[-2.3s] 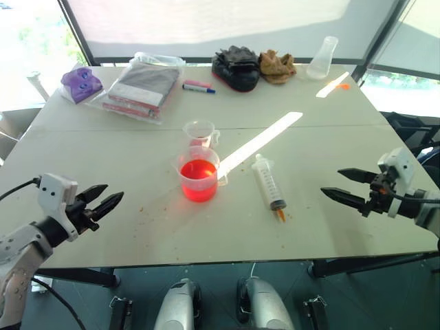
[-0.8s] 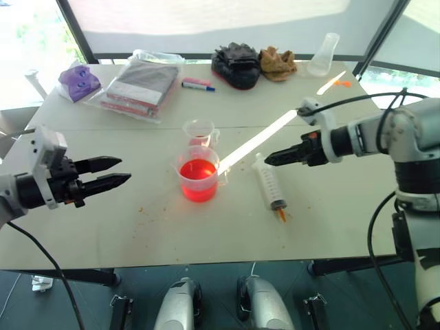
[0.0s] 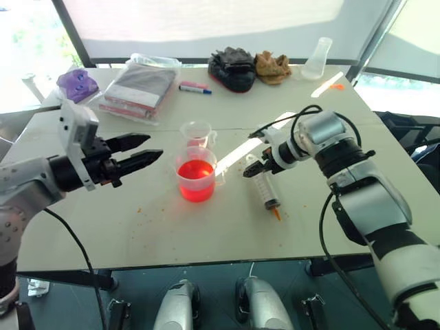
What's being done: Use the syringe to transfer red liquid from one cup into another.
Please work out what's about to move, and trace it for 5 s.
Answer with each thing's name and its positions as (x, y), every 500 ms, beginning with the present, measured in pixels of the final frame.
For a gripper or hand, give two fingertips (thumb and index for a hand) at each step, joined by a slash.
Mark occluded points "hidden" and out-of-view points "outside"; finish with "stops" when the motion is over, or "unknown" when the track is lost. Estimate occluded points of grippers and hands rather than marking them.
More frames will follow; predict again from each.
clear plastic syringe with orange tip: (263, 186) (274, 147) (251, 92) (196, 70) (194, 113) (195, 127) (195, 136) (196, 138) (198, 135) (199, 117) (200, 88)
left gripper: (151, 136)/(164, 151) (135, 131)/(148, 143) (115, 117)/(128, 128) (106, 69)/(118, 83) (145, 41)/(153, 58) (187, 62)/(192, 82) (194, 80)/(200, 100) (195, 85)/(202, 103) (198, 79)/(204, 96) (183, 77)/(191, 93) (153, 81)/(163, 95)
right gripper: (246, 169)/(243, 175) (259, 130)/(255, 136) (246, 65)/(236, 69) (205, 34)/(183, 39) (200, 89)/(177, 101) (200, 104)/(178, 116) (199, 115)/(179, 127) (200, 118)/(180, 130) (203, 120)/(183, 131) (205, 104)/(184, 115) (208, 74)/(185, 82)

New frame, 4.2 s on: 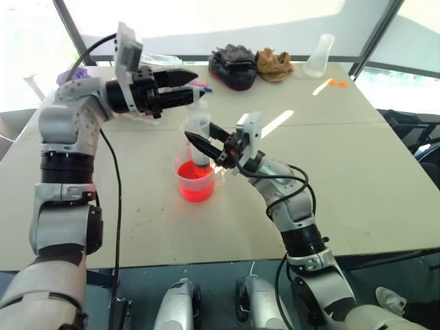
clear plastic syringe with orange tip: (199, 133) (200, 104) (201, 75) (200, 53) (196, 67) (192, 80) (188, 88) (188, 92) (187, 91) (194, 74) (256, 91)
left gripper: (199, 75)/(206, 92) (169, 79)/(178, 94) (139, 83)/(151, 96) (137, 74)/(150, 86) (153, 50)/(166, 64) (169, 26)/(182, 41) (172, 28)/(184, 45) (174, 37)/(183, 55) (168, 46)/(178, 62) (140, 44)/(153, 54) (133, 117)/(148, 127)
right gripper: (204, 121)/(184, 132) (206, 90)/(185, 100) (209, 59)/(185, 67) (208, 39)/(184, 47) (203, 52)/(181, 60) (198, 65)/(177, 74) (193, 72)/(173, 82) (192, 74)/(173, 83) (192, 70)/(171, 79) (199, 52)/(177, 61) (254, 73)/(240, 82)

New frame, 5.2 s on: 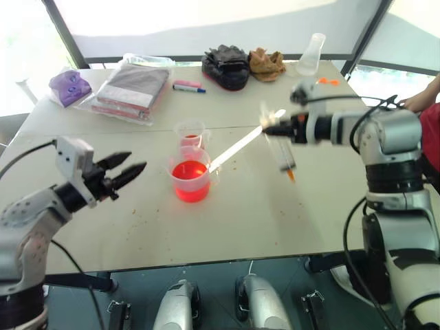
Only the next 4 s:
clear plastic syringe with orange tip: (278, 142) (277, 166) (276, 190) (279, 191) (280, 192) stops
left gripper: (132, 152)/(147, 163) (141, 163)/(153, 176) (149, 173)/(159, 188) (137, 174)/(148, 186) (125, 176)/(139, 184) (122, 177)/(137, 185) (121, 175)/(137, 183) stops
right gripper: (268, 126)/(262, 131) (266, 144)/(261, 150) (265, 163)/(260, 168) (291, 147)/(278, 155) (313, 138)/(288, 150) (305, 142)/(282, 155) (302, 143)/(280, 155) (304, 144)/(282, 156) (307, 147)/(285, 159)
human hand: (406, 111)/(397, 105) (405, 118)/(398, 112) (404, 124)/(398, 120) (407, 137)/(397, 129) (417, 155)/(404, 142) (417, 147)/(406, 140) (423, 145)/(411, 144) stops

